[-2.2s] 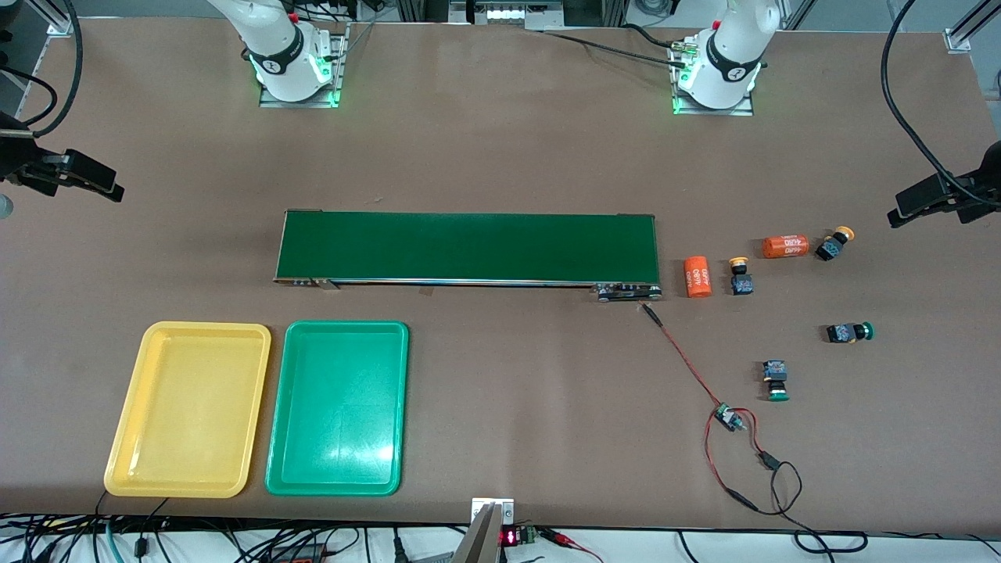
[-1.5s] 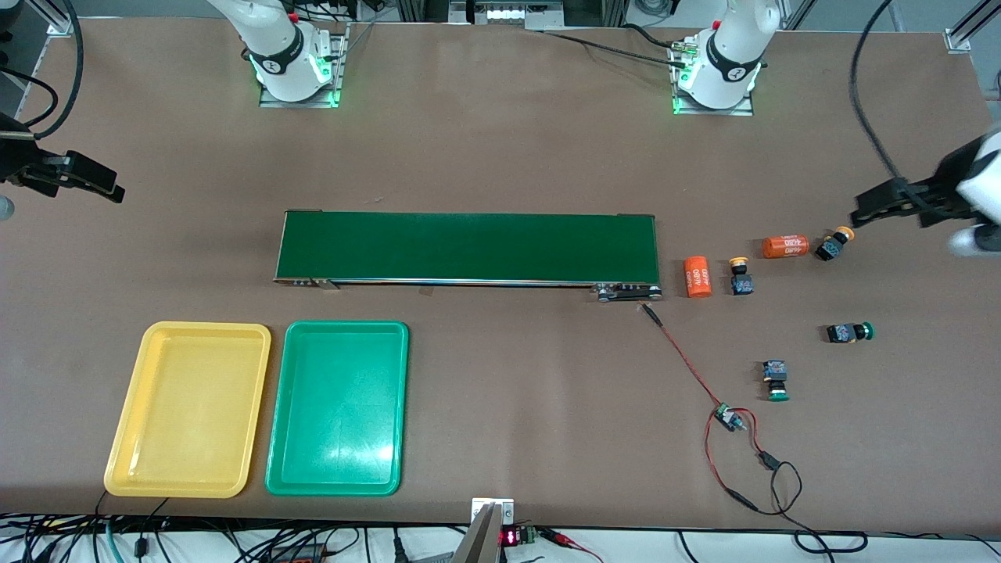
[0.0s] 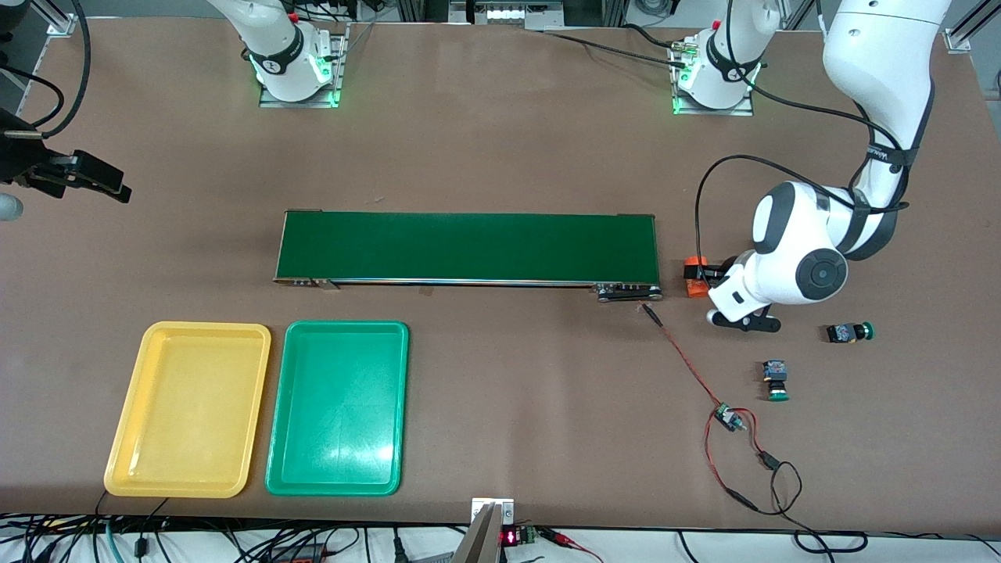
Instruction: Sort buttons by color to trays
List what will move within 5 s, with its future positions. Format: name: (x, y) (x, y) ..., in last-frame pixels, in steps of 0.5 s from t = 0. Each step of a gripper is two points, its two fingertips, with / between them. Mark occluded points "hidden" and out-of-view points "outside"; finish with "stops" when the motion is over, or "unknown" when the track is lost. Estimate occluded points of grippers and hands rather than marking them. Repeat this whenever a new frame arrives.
orange cylinder: (698, 277) (698, 277) (698, 277) (700, 277) (680, 265) (648, 248) (627, 246) (619, 247) (616, 251) (607, 253) (598, 252)
robot's left gripper: (691, 274)/(731, 279) (683, 271)/(722, 275) (683, 267)/(717, 271) (692, 270)/(713, 273) (680, 248)/(701, 258) (659, 227)/(672, 246) (632, 235)/(637, 257) (629, 235)/(631, 257) (635, 225)/(640, 262) (709, 241)/(727, 288) (776, 282)/(799, 328)

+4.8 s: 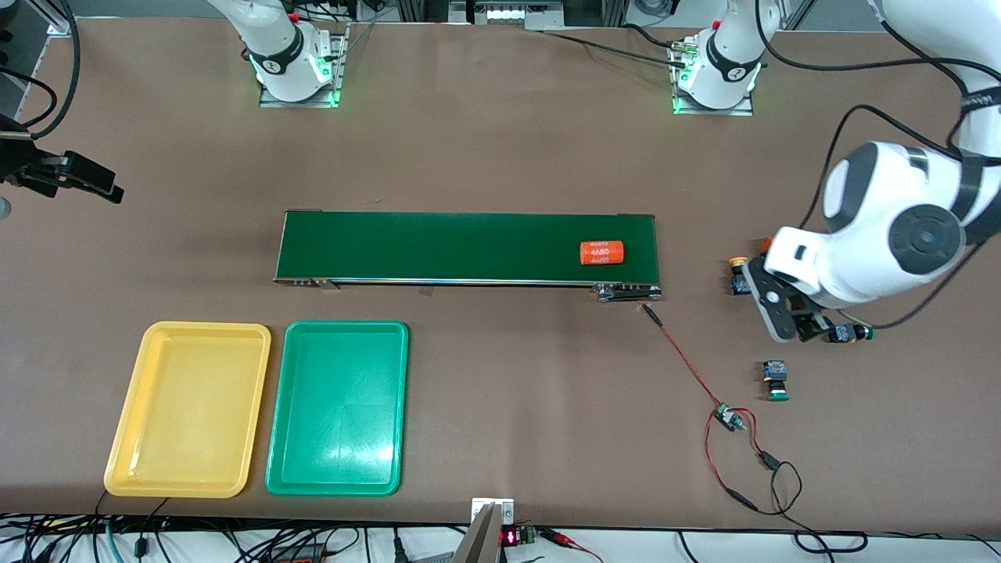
orange cylinder: (602, 252) (592, 252) (582, 252) (572, 252) (562, 252) (552, 252) (542, 252) (532, 251) (521, 250) (512, 250) (501, 250)
robot's left gripper: (765, 277)/(787, 324) (791, 280)/(822, 318) (799, 257)/(820, 295) (798, 246)/(813, 285) (796, 237)/(809, 278) (792, 233)/(802, 273) (792, 225)/(798, 265) (787, 223)/(793, 261) (784, 226)/(790, 264) (784, 229)/(790, 264) (784, 241)/(785, 260)

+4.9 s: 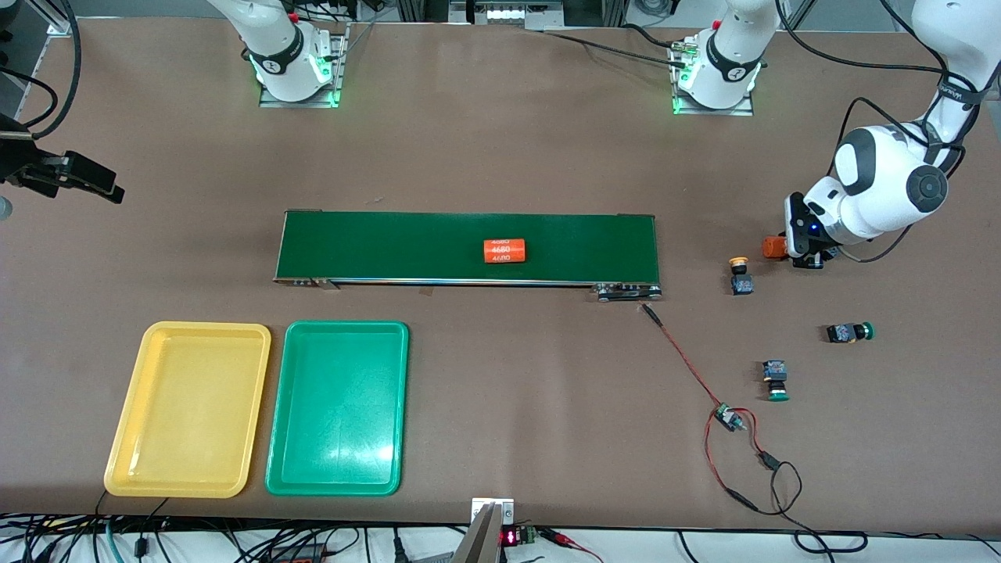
orange cylinder: (504, 250) (494, 250) (484, 250) (474, 250) (464, 250) (456, 250) (446, 250) (436, 250) (428, 250) (418, 250) (409, 250)
orange cylinder: (785, 246) (789, 250) (766, 250) (693, 250) (638, 236) (618, 240) (609, 243) (601, 245) (593, 247) (583, 247) (575, 247)
robot's left gripper: (783, 238)/(785, 259) (789, 244)/(791, 264) (768, 243)/(767, 264) (695, 242)/(692, 264) (640, 225)/(636, 246) (620, 232)/(616, 252) (620, 230)/(614, 262) (671, 233)/(676, 277) (767, 258)/(793, 300) (756, 256)/(795, 271) (748, 264)/(786, 265)

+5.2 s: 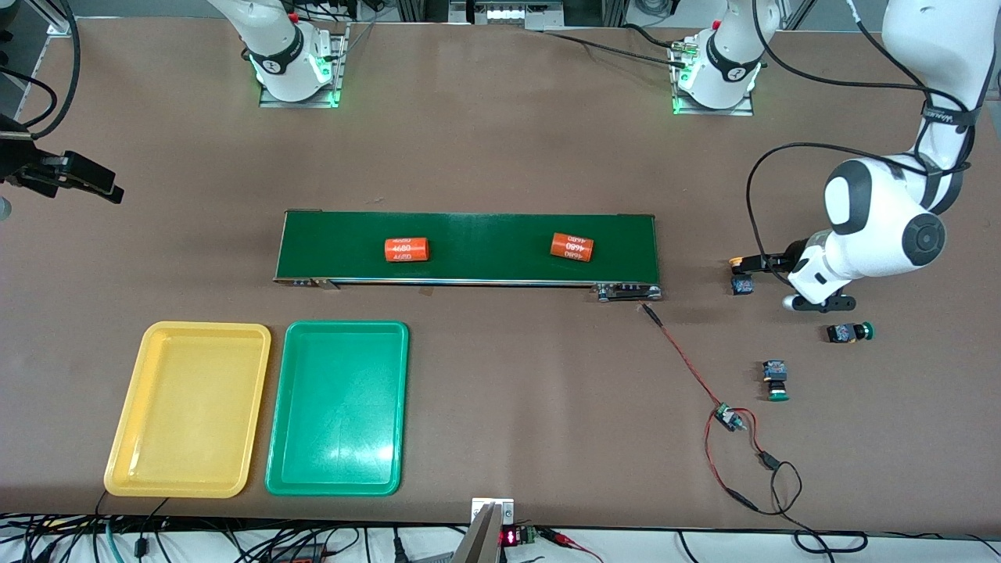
orange cylinder: (407, 250) (396, 249) (387, 249) (377, 249) (367, 249) (357, 249) (347, 249) (336, 249) (327, 249) (315, 249) (306, 249)
orange cylinder: (572, 247) (562, 247) (552, 246) (542, 246) (533, 246) (523, 246) (513, 245) (502, 244) (491, 244) (481, 244) (470, 244)
yellow-capped push button: (740, 277) (740, 277) (740, 277) (738, 277) (733, 274) (698, 255) hidden hidden hidden hidden (614, 250)
robot's left gripper: (742, 269)/(780, 269) (734, 279)/(771, 279) (726, 278)/(763, 279) (720, 276)/(748, 278) (722, 274)/(737, 276) (705, 261)/(723, 267) (633, 242)/(650, 250) (617, 257)/(633, 264) (615, 254)/(631, 260) (613, 249)/(629, 255) (625, 253)/(665, 265)

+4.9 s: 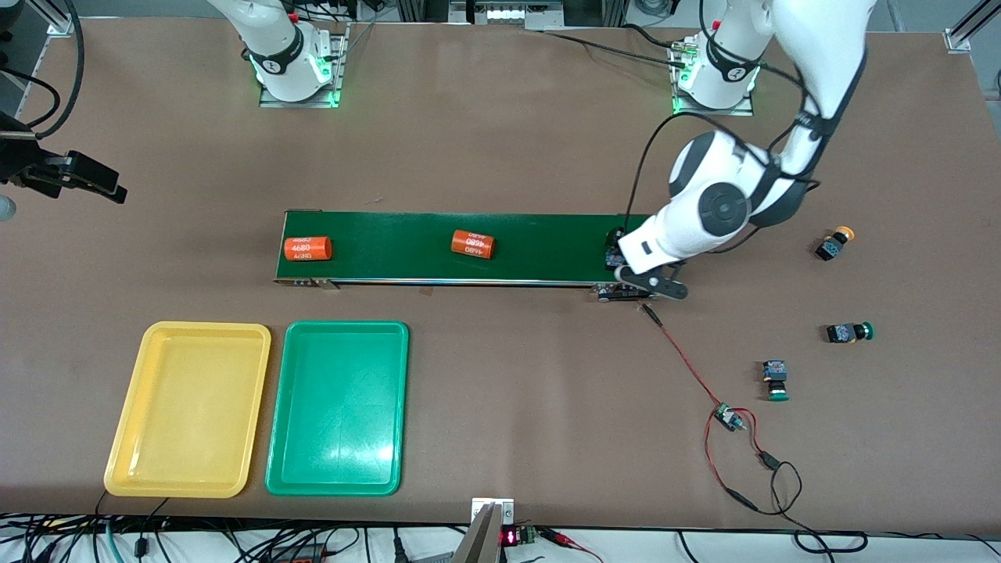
orange cylinder: (308, 249) (297, 249) (286, 249) (274, 250) (264, 255) stops
orange cylinder: (472, 244) (462, 244) (451, 244) (440, 244) (429, 244) (419, 244) (409, 243) (399, 242) (390, 242) (380, 242) (370, 242)
yellow-capped push button: (616, 250) (606, 250) (594, 250) (583, 250) (572, 250) (563, 250) (552, 249) (541, 249) (532, 249) (523, 249) (512, 249)
green-capped push button: (776, 380) (776, 380) (776, 380) (776, 380) (776, 380) (776, 380) (776, 380) (775, 379) (771, 372) (751, 343) (681, 275)
robot's left gripper: (614, 249)/(648, 260) (699, 278)/(742, 281) (748, 324)/(787, 322) (761, 351)/(799, 348) (767, 364)/(807, 363) (766, 381)/(808, 382) (763, 387)/(805, 389) (761, 388)/(793, 390) (761, 381)/(776, 382) (740, 350)/(757, 351) (688, 277)/(704, 279)
robot's right gripper: (61, 193)/(121, 198) (59, 192)/(120, 198) (60, 193)/(121, 199) (61, 194)/(121, 199) (66, 199)/(126, 204) (65, 210)/(124, 216) (66, 212)/(123, 218) (65, 213)/(123, 220) (69, 213)/(127, 219) (72, 211)/(128, 217) (84, 216)/(139, 223)

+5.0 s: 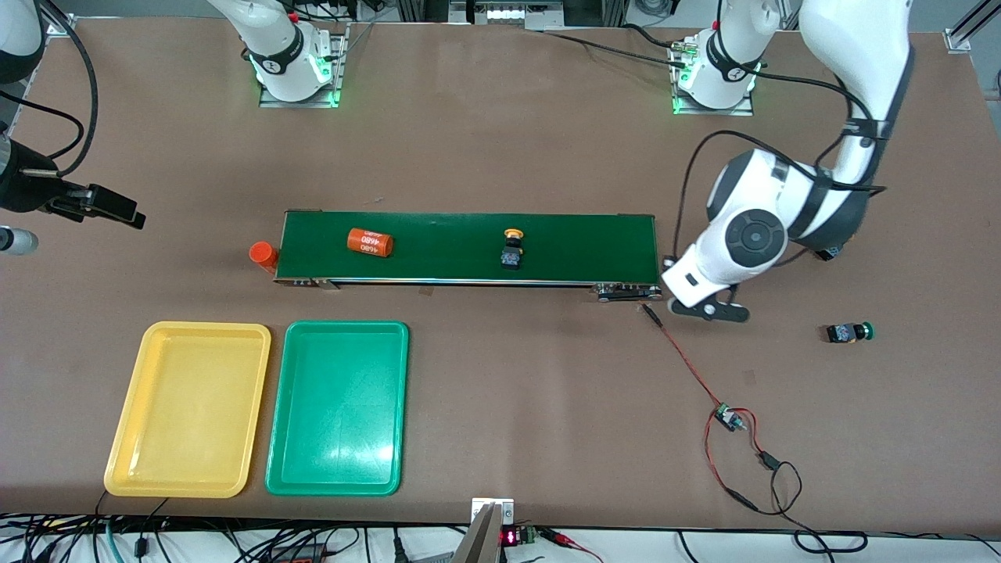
orange cylinder: (369, 242) (360, 242) (351, 242) (341, 242) (332, 241) (323, 241) (314, 241) (305, 241) (293, 239) (282, 232) (272, 219)
yellow-capped push button: (511, 249) (502, 249) (493, 249) (484, 249) (474, 249) (465, 249) (455, 249) (445, 249) (434, 249) (423, 249) (413, 249)
green-capped push button: (677, 271) (644, 249) (617, 247) (613, 248) (610, 248) (603, 250) (594, 250) (583, 250) (572, 249) (560, 249) (550, 249)
robot's left gripper: (683, 274)/(700, 276) (639, 251)/(654, 253) (613, 251)/(628, 253) (606, 254)/(620, 256) (601, 255)/(626, 259) (635, 275)/(679, 276) (708, 289)/(749, 287) (756, 293)/(792, 298) (795, 286)/(824, 317) (841, 302)/(855, 342) (839, 308)/(852, 348)
robot's right gripper: (85, 217)/(140, 223) (80, 215)/(136, 222) (70, 207)/(129, 214) (76, 204)/(135, 210) (95, 169)/(153, 172) (199, 183)/(250, 183) (272, 195)/(319, 201) (310, 213)/(354, 220) (335, 225)/(380, 226) (358, 220)/(401, 221) (362, 229)/(404, 228)

